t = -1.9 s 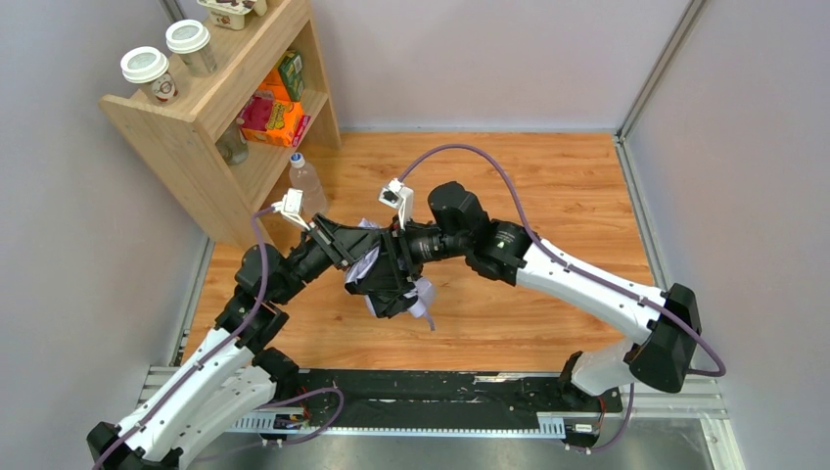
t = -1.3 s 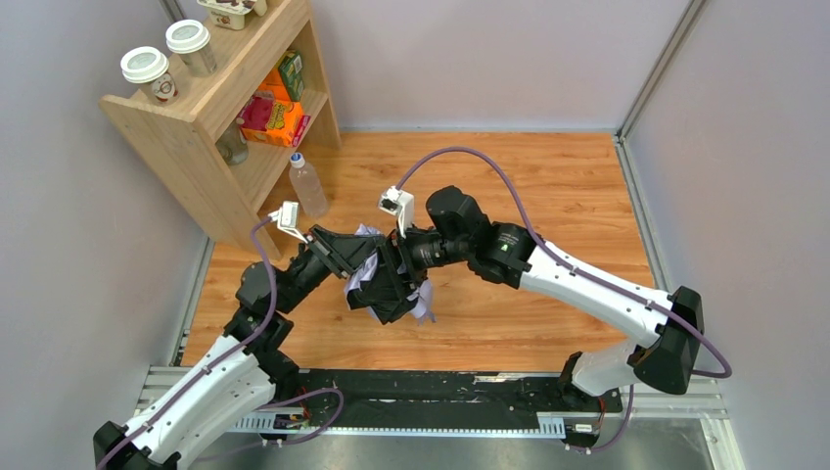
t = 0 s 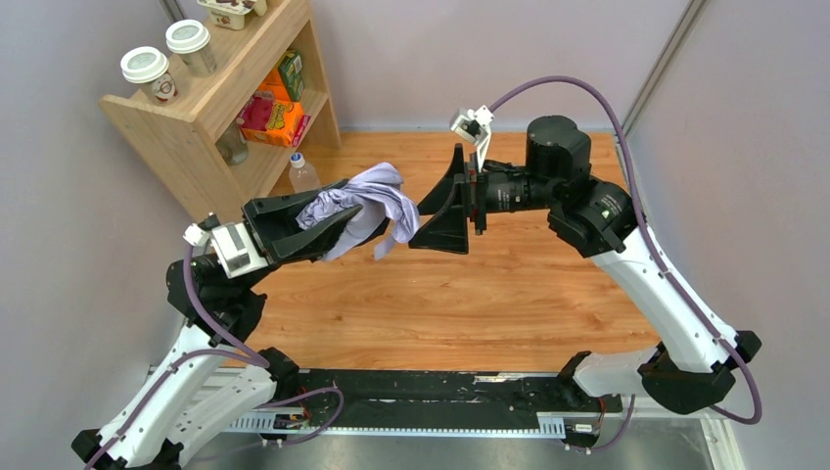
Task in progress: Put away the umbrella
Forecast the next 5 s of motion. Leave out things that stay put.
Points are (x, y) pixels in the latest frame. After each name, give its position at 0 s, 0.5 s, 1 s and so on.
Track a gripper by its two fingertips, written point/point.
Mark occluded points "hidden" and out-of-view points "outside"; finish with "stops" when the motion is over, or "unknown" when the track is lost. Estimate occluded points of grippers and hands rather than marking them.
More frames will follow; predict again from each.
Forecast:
lavender and black folding umbrella: (358, 212) (353, 204) (346, 205) (340, 186) (341, 152) (347, 154) (361, 166) (379, 181) (386, 158) (394, 157) (401, 158)
robot's left gripper: (351, 181)/(361, 200) (325, 178)/(336, 200) (307, 181)/(317, 206) (290, 167)/(301, 190) (297, 105)/(305, 114) (312, 98)/(307, 101) (336, 151)/(329, 145) (354, 158)/(348, 152) (357, 119)/(350, 119) (360, 117)/(354, 120) (375, 119)/(371, 121)
robot's right gripper: (411, 240)/(416, 210) (434, 222)/(441, 186) (405, 242)/(396, 206) (393, 255)/(393, 255) (343, 242)/(343, 242) (337, 222)/(337, 222) (363, 201)/(364, 200) (386, 272)/(414, 241) (456, 248)/(486, 252) (429, 209)/(427, 248) (421, 219)/(418, 243)

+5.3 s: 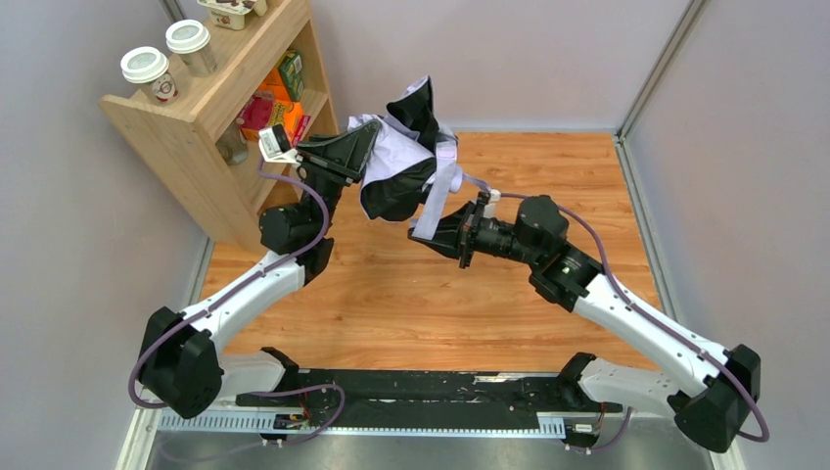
lavender and black folding umbrella: (405, 158) (402, 149) (393, 194) (392, 242) (394, 269) (390, 274) (385, 283) (386, 283) (384, 285) stops
robot's left gripper: (380, 117)/(376, 119) (380, 105)/(373, 105) (391, 155)/(383, 150) (380, 233)/(379, 225) (377, 263)/(378, 254) (375, 267)/(377, 257) stops
robot's right gripper: (409, 231)/(409, 231) (383, 222)/(383, 222) (395, 193)/(395, 193) (417, 222)/(417, 222) (419, 253)/(419, 253) (407, 265)/(407, 265) (398, 283)/(398, 283) (400, 282)/(401, 282) (400, 294)/(400, 294) (398, 299)/(398, 299) (398, 303)/(398, 303)

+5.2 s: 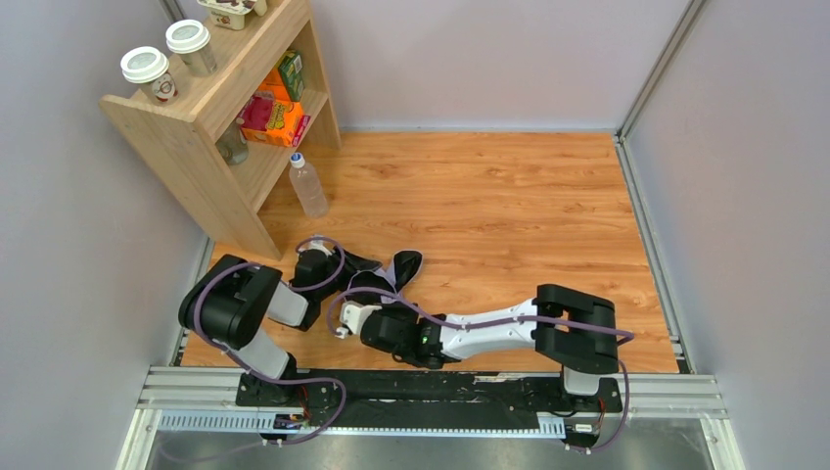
lavender and black folding umbrella: (380, 288) (380, 291) (378, 294) (374, 296) (372, 298) (370, 298) (370, 293) (375, 284) (384, 279) (392, 275) (406, 261)
robot's left gripper: (376, 271)/(379, 263) (380, 269)/(382, 262) (381, 271)/(383, 264) (381, 271)/(383, 264) (379, 273)/(382, 265) (379, 273)/(381, 266) (379, 272)/(381, 264) (378, 257)/(389, 246) (348, 251)/(367, 245) (320, 253)/(342, 250) (320, 260)/(341, 257)
robot's right gripper: (396, 306)/(396, 305) (392, 306)/(393, 304) (389, 314)/(390, 310) (389, 317)/(390, 312) (382, 322)/(384, 315) (374, 325)/(377, 316) (357, 312)/(369, 291) (414, 297)/(442, 285) (412, 290)/(440, 280) (372, 283)/(407, 274) (392, 261)/(418, 259)

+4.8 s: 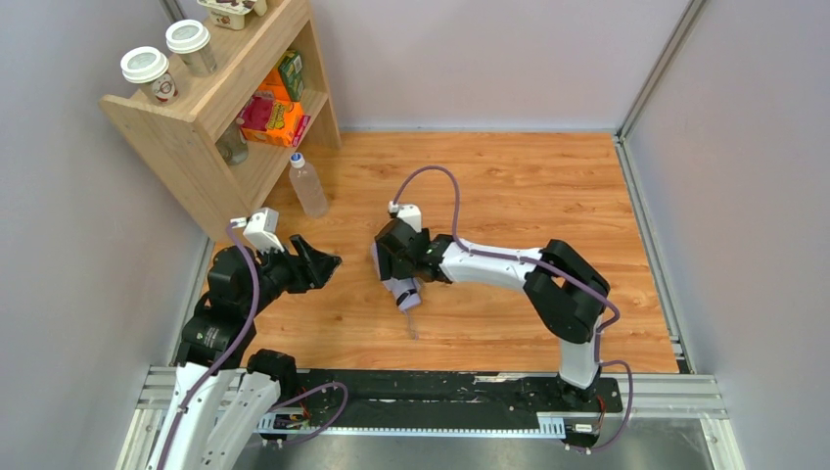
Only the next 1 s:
lavender and black folding umbrella: (397, 273) (424, 236) (424, 236)
robot's right gripper: (387, 267)/(415, 263) (422, 223)/(437, 232) (437, 214)/(465, 220)

